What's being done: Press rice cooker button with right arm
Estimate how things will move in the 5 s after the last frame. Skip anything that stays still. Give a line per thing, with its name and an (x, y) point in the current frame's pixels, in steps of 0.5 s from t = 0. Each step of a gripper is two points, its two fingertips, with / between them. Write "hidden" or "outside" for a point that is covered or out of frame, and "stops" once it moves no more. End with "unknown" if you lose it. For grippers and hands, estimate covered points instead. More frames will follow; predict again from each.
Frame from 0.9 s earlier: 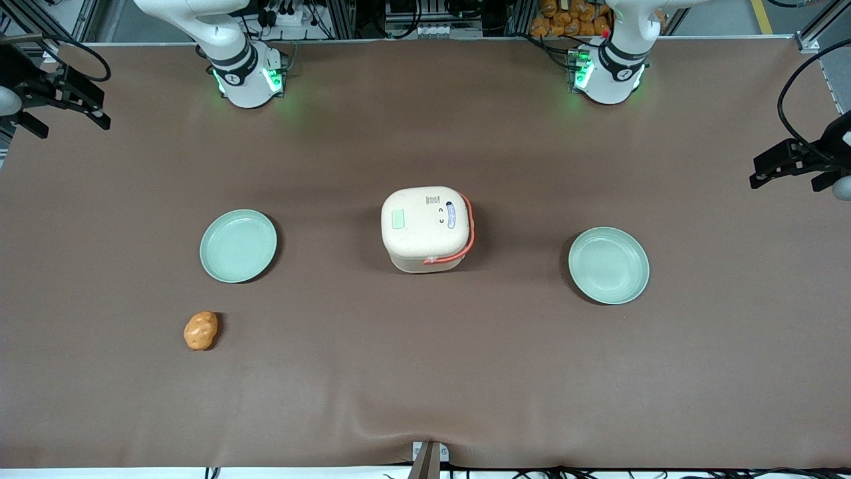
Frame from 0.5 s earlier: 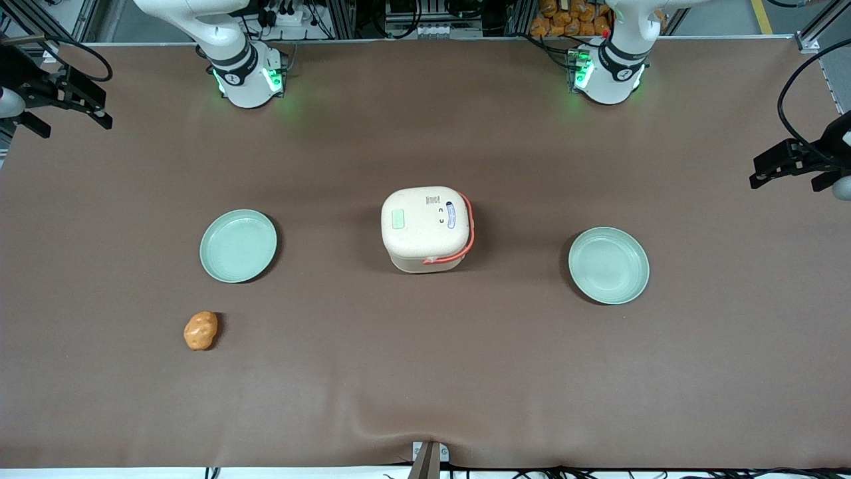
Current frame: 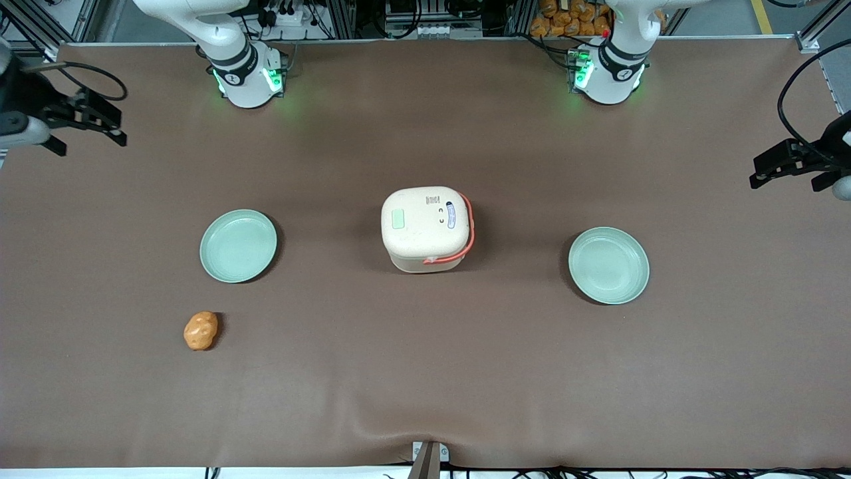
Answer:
white rice cooker lid: (425, 222) (425, 222) (425, 222) (425, 222) (425, 222) (425, 222) (425, 222) (425, 222) (425, 222) (427, 220) (459, 202)
gripper: (71, 152)/(126, 142) (139, 168)/(193, 158) (200, 179)/(252, 171) (262, 186)/(304, 181) (338, 202)/(349, 201) (389, 211)/(389, 211) (397, 219)/(397, 219) (396, 223)/(397, 223) (397, 224)/(398, 224) (398, 223)/(399, 223) (336, 170)/(375, 172)

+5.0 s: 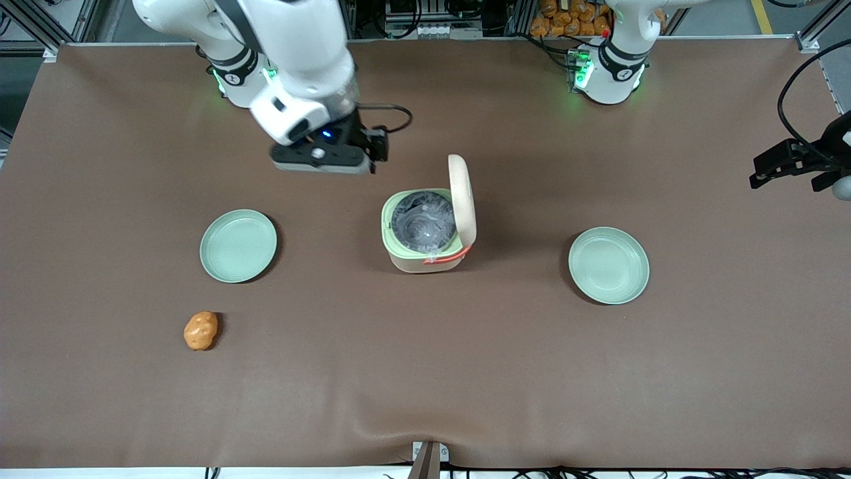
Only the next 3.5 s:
gripper: (330, 167)/(372, 169) (227, 157)/(283, 161) (105, 163)/(164, 164) (40, 163)/(103, 158) outside/(62, 158) (13, 166)/(74, 159) (28, 153)/(87, 145) (29, 139)/(87, 133)

